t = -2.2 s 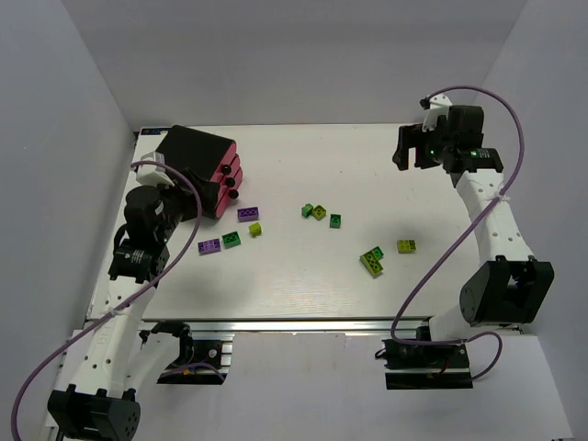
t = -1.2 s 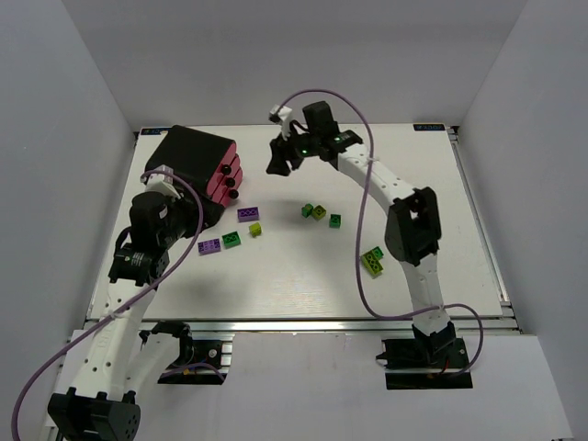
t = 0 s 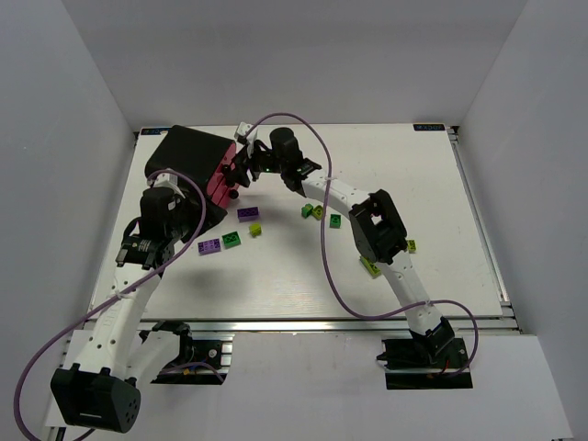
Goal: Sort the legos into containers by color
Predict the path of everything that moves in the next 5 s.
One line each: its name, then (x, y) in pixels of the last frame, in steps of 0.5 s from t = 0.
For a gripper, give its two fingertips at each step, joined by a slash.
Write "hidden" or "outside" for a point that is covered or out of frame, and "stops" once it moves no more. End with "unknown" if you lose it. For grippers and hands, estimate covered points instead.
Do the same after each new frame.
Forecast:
pink drawer with black knob: (206, 164) (206, 164) (209, 165) (221, 170) (230, 173) stops
light purple lego brick: (210, 246) (210, 246) (210, 246) (210, 246) (210, 246) (210, 246) (208, 246) hidden hidden (241, 164) (244, 165)
robot's left gripper: (206, 223)/(225, 211) (205, 224)/(225, 213) (205, 225)/(224, 214) (204, 231)/(218, 220) (203, 251)/(215, 231) (208, 264)/(211, 242) (213, 257)/(213, 243) (209, 239)/(213, 230) (222, 175)/(231, 171) (231, 163)/(243, 160) (234, 150)/(241, 147)
robot's right gripper: (225, 176)/(232, 161) (221, 176)/(226, 163) (222, 176)/(225, 168) (241, 185)/(245, 176) (259, 196)/(269, 173) (298, 203)/(311, 180) (312, 208)/(325, 185) (317, 213)/(327, 189) (315, 223)/(319, 200) (315, 223)/(318, 198) (306, 223)/(306, 200)

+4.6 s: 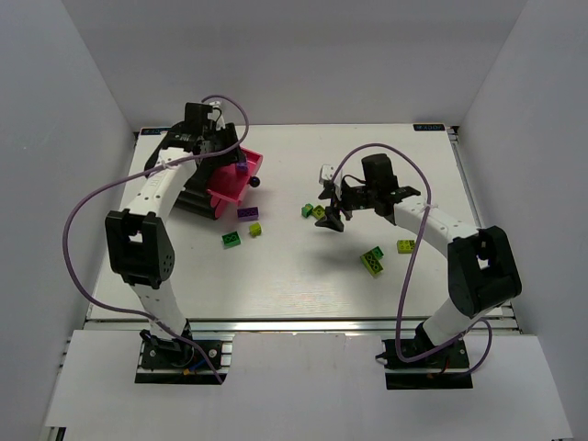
light purple lego brick: (241, 164) (244, 165) (246, 166) (246, 166) (247, 168) (247, 169) (246, 172) (244, 175) stops
dark purple lego brick: (248, 214) (248, 214) (248, 214) (248, 214) (250, 212) (246, 212) (243, 212) (243, 213) (256, 206) (272, 211) (264, 199)
robot's left gripper: (231, 162)/(245, 159) (230, 151)/(236, 149) (194, 189)/(209, 181) (188, 197)/(205, 187) (186, 197)/(204, 187) (185, 197)/(203, 187) (184, 197)/(202, 186) (183, 197)/(201, 186) (183, 197)/(201, 186) (187, 197)/(205, 186) (188, 202)/(205, 191)
robot's right gripper: (315, 223)/(319, 198) (300, 221)/(300, 200) (260, 203)/(262, 185) (251, 213)/(252, 194) (253, 215)/(254, 197) (254, 221)/(254, 203) (251, 219)/(252, 204) (250, 216)/(250, 207) (264, 217)/(265, 207) (280, 211)/(279, 201) (275, 208)/(273, 197)

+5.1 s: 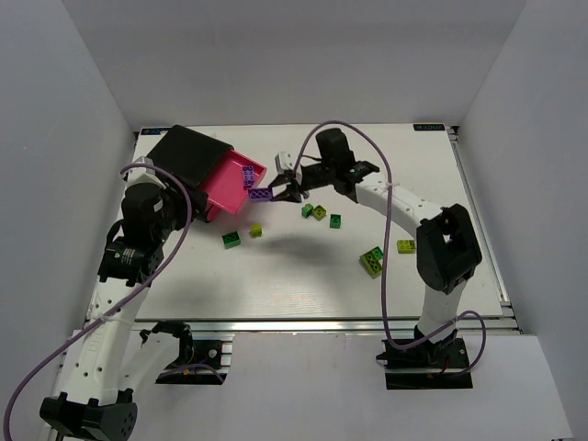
black drawer cabinet: (187, 172) (187, 172) (187, 172) (187, 172) (183, 168) (177, 163) stops
pink drawer with black knob: (231, 181) (228, 180) (235, 183) (237, 184) (229, 177) (220, 171) (213, 168) (198, 160) (189, 156) stops
pink drawer with black knob: (207, 179) hidden hidden hidden hidden hidden hidden hidden (194, 168) stops
dark purple lego brick: (261, 194) (231, 194) (240, 202) hidden hidden hidden hidden hidden hidden hidden hidden
robot's left gripper: (188, 204)/(205, 193) (202, 221)/(218, 210) (234, 212)/(234, 212) (273, 208)/(275, 208) (255, 206)/(269, 209) (240, 194)/(261, 200) (230, 187)/(252, 193) (208, 177)/(235, 182) (195, 176)/(222, 178) (218, 177)/(221, 176) (210, 192)/(225, 181)
robot's right gripper: (269, 199)/(267, 188) (237, 192)/(236, 177) (245, 165)/(248, 156) (321, 147)/(321, 147) (333, 159)/(333, 159) (339, 159)/(339, 159) (342, 158)/(342, 158) (343, 157)/(343, 157) (345, 158)/(345, 158) (335, 164)/(336, 162) (291, 183)/(293, 173)

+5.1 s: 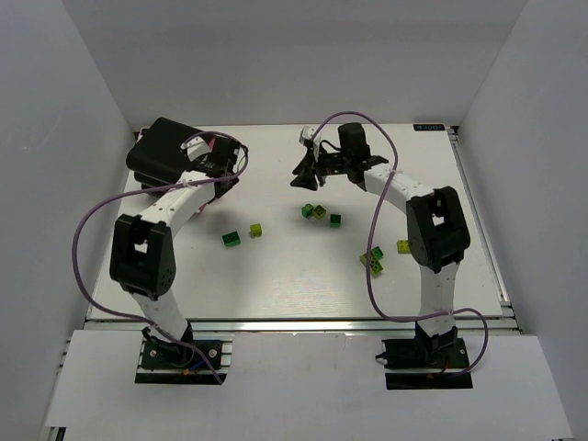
pink drawer with black knob: (194, 168) hidden hidden (203, 172) (219, 177) stops
small lime lego brick: (255, 230) (255, 230) (255, 230) (255, 230) (255, 230) (255, 230) (255, 230) (255, 230) hidden hidden (225, 188)
robot's left gripper: (210, 194)/(224, 183) (211, 187)/(224, 176) (208, 180)/(214, 175) (220, 183)/(226, 178) (237, 192)/(255, 181) (256, 191)/(262, 189) (249, 223)/(270, 219) (252, 231)/(262, 230) (251, 199)/(261, 200) (216, 185)/(230, 186) (223, 172)/(225, 172)
robot's right gripper: (290, 183)/(293, 173) (300, 190)/(302, 179) (307, 188)/(310, 178) (311, 190)/(314, 180) (311, 196)/(317, 178) (318, 198)/(323, 183) (321, 200)/(328, 182) (323, 201)/(331, 183) (327, 199)/(331, 189) (328, 196)/(330, 191) (328, 207)/(335, 192)

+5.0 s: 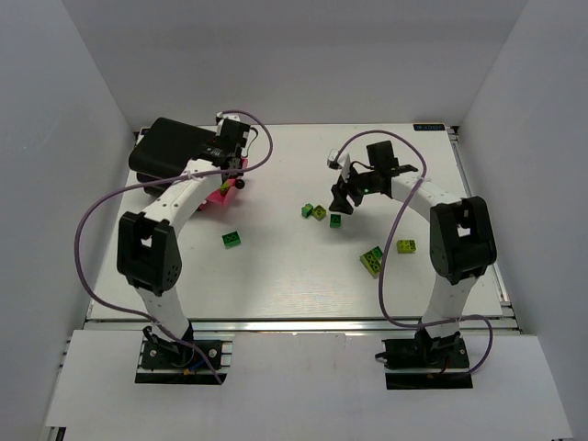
square lime lego brick: (319, 212) hidden hidden (248, 152) (231, 168) (224, 172) (232, 169) hidden hidden (232, 169) (232, 169)
rectangular lime lego brick: (406, 246) (406, 246) (406, 246) hidden (406, 246) (406, 246) (406, 246) (406, 246) hidden hidden (359, 203)
robot's left gripper: (224, 171)/(225, 171) (209, 188)/(227, 184) (202, 207)/(220, 200) (185, 219)/(200, 208) (178, 229)/(193, 217) (179, 231)/(194, 219) (228, 211)/(229, 210) (269, 211)/(281, 209) (272, 216)/(284, 215) (259, 223)/(272, 221) (241, 223)/(254, 220)
robot's right gripper: (328, 209)/(335, 193) (316, 222)/(322, 203) (317, 213)/(321, 206) (282, 165)/(285, 155) (223, 181)/(226, 172) (218, 176)/(225, 159) (271, 148)/(271, 148) (367, 227)/(385, 212) (405, 258)/(406, 234) (406, 248)/(405, 240) (361, 191)/(362, 182)

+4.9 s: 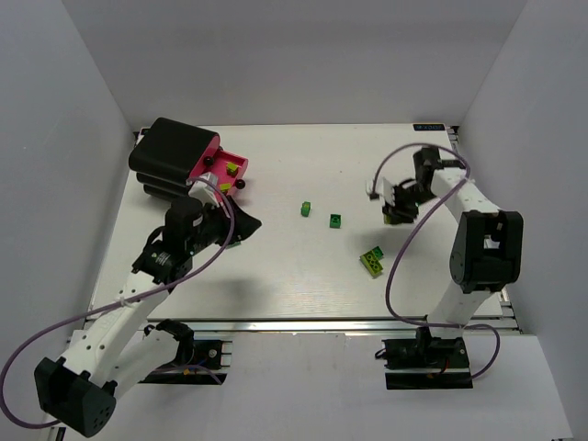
rectangular lime lego brick: (392, 218) (259, 160) (215, 162) (205, 184) (206, 189) (206, 189) (206, 189) (206, 189) (206, 189) hidden hidden
joined lime and green lego bricks: (372, 262) (372, 262) hidden hidden (372, 262) (372, 262) (372, 262) (372, 262) (364, 255) (329, 229) (313, 213)
robot's left gripper: (247, 225)/(260, 222) (204, 226)/(217, 217) (185, 230)/(199, 219) (183, 231)/(197, 220) (211, 219)/(212, 219) (228, 215)/(242, 208) (233, 217)/(247, 210) (232, 220)/(245, 213) (231, 219)/(245, 212) (264, 206)/(278, 200) (296, 199)/(306, 192)
robot's right gripper: (390, 223)/(389, 214) (251, 163)/(254, 155) (202, 168)/(207, 159) (206, 175)/(216, 158) (272, 156)/(272, 156) (352, 233)/(369, 216) (368, 256)/(382, 245) (361, 264)/(375, 253) (364, 262)/(370, 256) (327, 231)/(327, 221) (315, 223)/(313, 212)

